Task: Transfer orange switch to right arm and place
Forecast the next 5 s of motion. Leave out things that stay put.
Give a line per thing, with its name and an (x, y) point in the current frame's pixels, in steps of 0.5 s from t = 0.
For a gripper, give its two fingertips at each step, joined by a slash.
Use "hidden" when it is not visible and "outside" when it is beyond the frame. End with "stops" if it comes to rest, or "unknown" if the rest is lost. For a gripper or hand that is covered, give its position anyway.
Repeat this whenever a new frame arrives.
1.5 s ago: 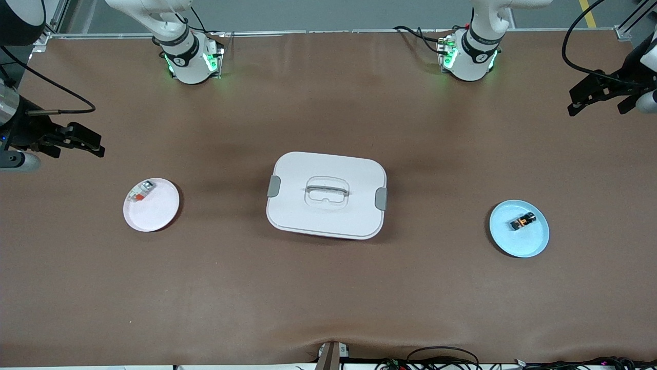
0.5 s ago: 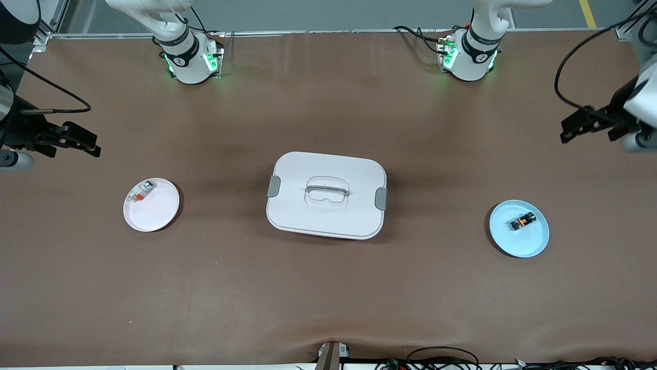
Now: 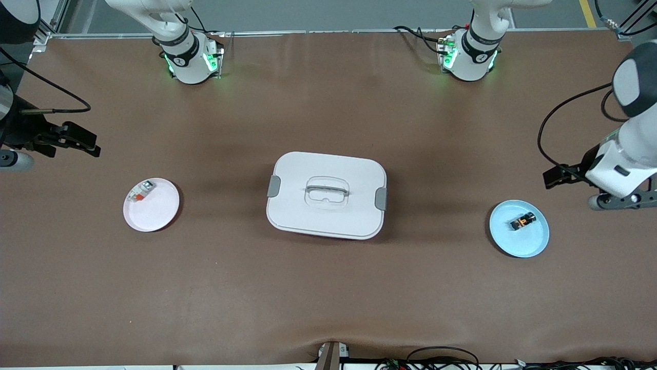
robot's left gripper: (548, 185)/(587, 182) (541, 203)/(576, 199) (527, 217)/(560, 211) (521, 226)/(551, 220) (522, 227)/(550, 220) (516, 227)/(543, 219) (512, 227)/(538, 220) stops

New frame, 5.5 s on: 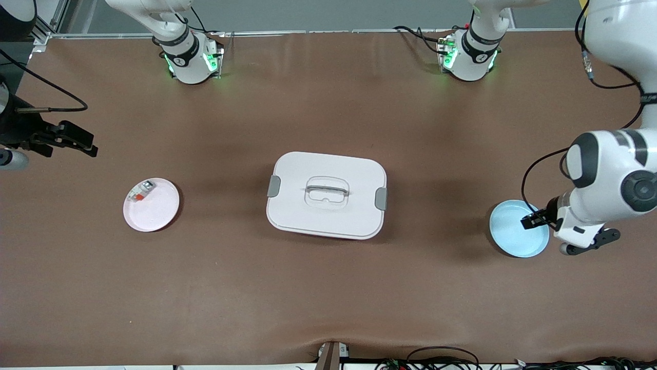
orange and black switch: (533, 220) (493, 206) (453, 191) (415, 181) (381, 181) (352, 180) (338, 178) (324, 168) (320, 165) stops
robot's left gripper: (525, 223)/(547, 214) (526, 207)/(548, 198) (468, 197)/(488, 187) (403, 186)/(421, 173) (368, 187)/(383, 171) (344, 187)/(358, 169) (333, 190)/(345, 171) (316, 178)/(327, 157) (313, 176)/(323, 154) (311, 174)/(321, 152) (309, 172)/(319, 150)
robot's right gripper: (54, 153)/(95, 153) (54, 153)/(95, 153) (61, 153)/(103, 152) (77, 153)/(119, 150) (128, 149)/(165, 142) (208, 149)/(239, 145) (254, 142)/(281, 141) (295, 150)/(321, 149) (305, 157)/(329, 157) (307, 163)/(331, 164) (314, 167)/(327, 168)

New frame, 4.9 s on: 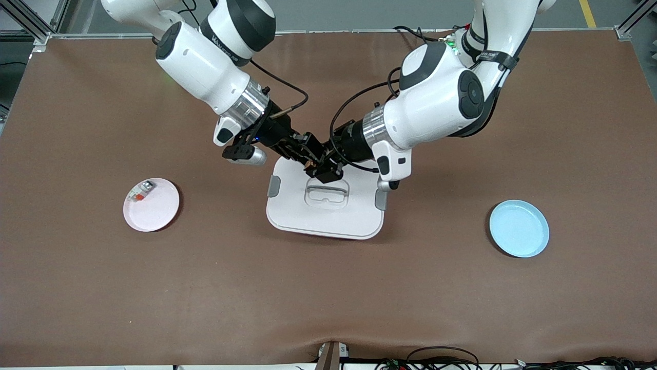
orange and black switch: (316, 162) (313, 162) (299, 161) (261, 159) (190, 167) (136, 185) (127, 200) (130, 207) (130, 207) (144, 203) (151, 203)
robot's left gripper: (310, 173)/(320, 150) (309, 172)/(319, 150) (317, 177)/(329, 147) (352, 197)/(366, 169) (429, 212)/(450, 189) (492, 197)/(522, 176) (545, 172)/(584, 158) (564, 142)/(608, 134) (572, 132)/(616, 125) (576, 134)/(621, 129) (575, 135)/(621, 131)
robot's right gripper: (312, 166)/(328, 167) (314, 167)/(327, 167) (308, 162)/(319, 163) (265, 156)/(278, 155) (191, 162)/(205, 153) (117, 188)/(129, 175) (121, 207)/(131, 194) (124, 216)/(132, 204) (123, 215)/(129, 203) (142, 206)/(145, 194) (149, 205)/(153, 194)

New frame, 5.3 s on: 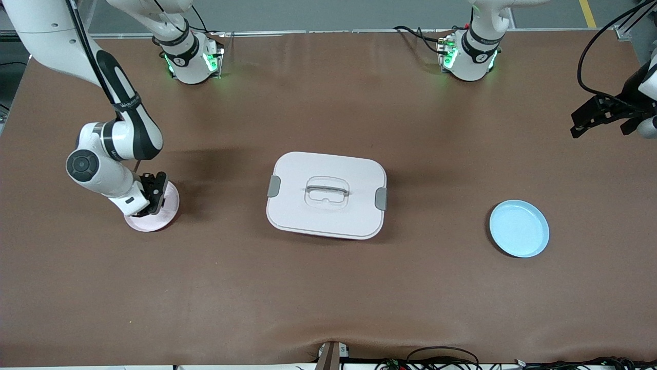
robot's right gripper: (153, 207)/(156, 196) (157, 208)/(160, 197) (156, 210)/(160, 197) (143, 221)/(153, 195) (129, 217)/(155, 200) (127, 211)/(157, 208) (124, 202)/(155, 200) (94, 202)/(130, 202) (92, 205)/(127, 210) (71, 194)/(107, 200) (63, 181)/(101, 187)

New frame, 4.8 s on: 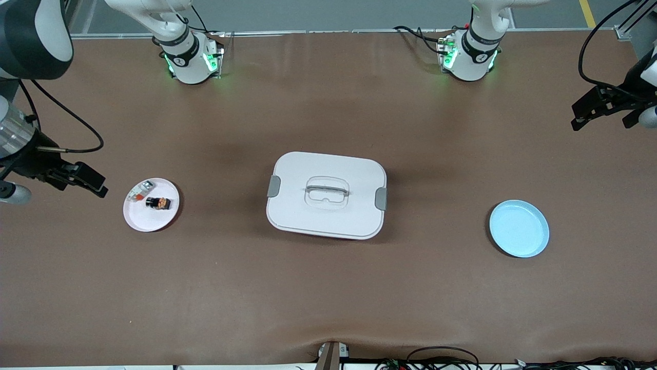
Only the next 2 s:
robot's left gripper: (575, 127)/(622, 125) (560, 125)/(606, 124) stops
robot's right gripper: (67, 187)/(104, 194) (50, 163)/(89, 170) (32, 155)/(72, 161) (30, 149)/(71, 153) (38, 147)/(79, 150)

